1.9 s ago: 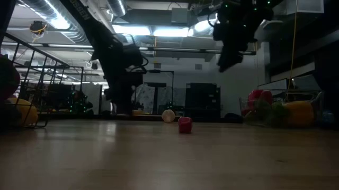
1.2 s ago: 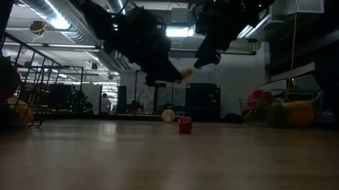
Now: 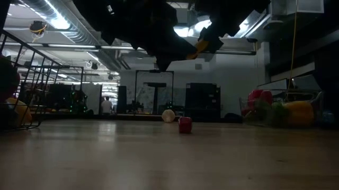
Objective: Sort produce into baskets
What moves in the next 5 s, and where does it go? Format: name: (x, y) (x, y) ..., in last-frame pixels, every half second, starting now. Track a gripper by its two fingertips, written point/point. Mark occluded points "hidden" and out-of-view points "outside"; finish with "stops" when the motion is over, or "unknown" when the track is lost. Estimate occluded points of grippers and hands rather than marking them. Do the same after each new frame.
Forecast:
small yellow toy corn: (198, 50) (197, 50) (197, 50) (219, 61) (256, 73) (269, 75) (271, 82) (268, 105) (267, 109) stops
robot's left gripper: (195, 54)/(195, 51) (195, 54)/(195, 51) (195, 55)/(195, 51) (195, 59)/(195, 49) (195, 60)/(195, 49) (194, 62)/(194, 52) (194, 62)/(194, 52) (194, 62)/(194, 52) (194, 62)/(193, 52) (194, 62)/(193, 53) (174, 77)/(175, 70)
robot's right gripper: (203, 40)/(196, 52) (201, 44)/(197, 50) (200, 46)/(197, 50) (218, 54)/(215, 57) (264, 73)/(262, 72) (271, 76)/(271, 76) (272, 77)/(272, 76) (272, 77)/(271, 76) (263, 75)/(264, 78) (227, 66)/(226, 70) (207, 61)/(199, 64)

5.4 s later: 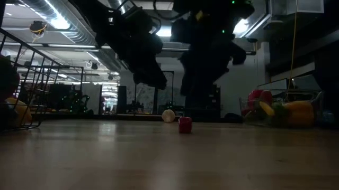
small red toy pepper: (185, 125) (185, 125) (185, 125) (185, 125) (185, 125) (188, 126) (193, 105) (215, 87) (240, 71) (267, 74) (272, 83)
robot's left gripper: (164, 87)/(165, 82) (161, 90)/(162, 85) (161, 90)/(162, 85) (161, 90)/(162, 84) (161, 90)/(162, 84) (161, 90)/(162, 84) (161, 90)/(162, 85) (160, 91)/(161, 86) (161, 91)/(161, 85) (170, 81)/(170, 75) (174, 77)/(173, 70)
robot's right gripper: (190, 95)/(182, 93) (188, 117)/(174, 112) (189, 125)/(173, 119) (194, 134)/(178, 126) (195, 134)/(179, 127) (193, 133)/(183, 129) (195, 114)/(187, 112) (224, 83)/(217, 82) (237, 64)/(234, 63) (267, 77)/(265, 76) (280, 97)/(278, 94)

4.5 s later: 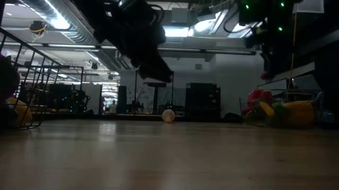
small red toy pepper: (267, 74) (272, 83) (278, 91) (281, 103) hidden hidden hidden hidden hidden hidden hidden
robot's left gripper: (170, 81)/(170, 75) (174, 77)/(173, 70) (174, 74)/(173, 67) (152, 32)/(149, 24) outside (92, 14)/(92, 13) (87, 22)/(87, 22) (86, 28)/(86, 27) (86, 27)/(86, 27) (89, 39)/(89, 38) (89, 40)/(88, 40)
robot's right gripper: (267, 77)/(265, 76) (280, 97)/(278, 94) (280, 97)/(278, 94) (281, 98)/(277, 92) (280, 97)/(277, 91) (248, 70)/(254, 70) (200, 47)/(208, 55) (175, 72)/(185, 77) (167, 96)/(178, 100) (166, 103)/(178, 107) (165, 103)/(177, 108)

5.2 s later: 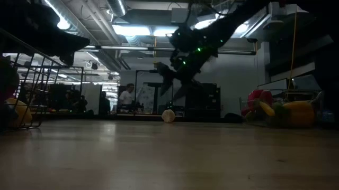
beige toy vegetable: (168, 116) (168, 116) (168, 116) (168, 116) (167, 116) (169, 116) (168, 116) (179, 92) (194, 65) (229, 50) (268, 63)
robot's left gripper: (89, 41)/(88, 41) (89, 45)/(88, 45) (89, 46)/(89, 45) (89, 46)/(89, 45) (89, 46)/(89, 46) (89, 49)/(88, 49) stops
robot's right gripper: (162, 95)/(174, 100) (166, 85)/(177, 90) (163, 98)/(174, 102) (165, 98)/(177, 103) (163, 108)/(176, 112) (163, 116)/(175, 120) (164, 116)/(173, 119) (170, 96)/(178, 99) (193, 67)/(199, 69) (212, 48)/(214, 50) (269, 64)/(271, 63)

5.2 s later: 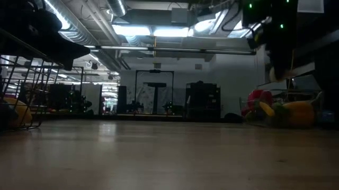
beige toy vegetable: (281, 73) (282, 83) (277, 90) (272, 98) stops
robot's right gripper: (276, 77)/(278, 75) (278, 88)/(280, 84) (278, 89)/(279, 84) (278, 90)/(280, 84) (274, 84)/(277, 81) (261, 61)/(263, 66) (238, 60)/(236, 67) (238, 73)/(237, 74) (246, 78)/(246, 79) (253, 81)/(252, 81) (256, 68)/(256, 69)

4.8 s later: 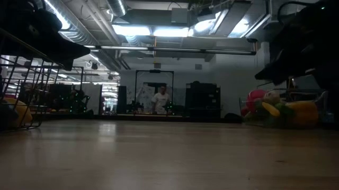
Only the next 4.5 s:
robot's right gripper: (254, 77)/(254, 77) (264, 64)/(263, 65) (269, 65)/(269, 66) (278, 64)/(277, 64) (278, 48)/(278, 49) (269, 47)/(269, 47) (264, 54)/(264, 55) stops

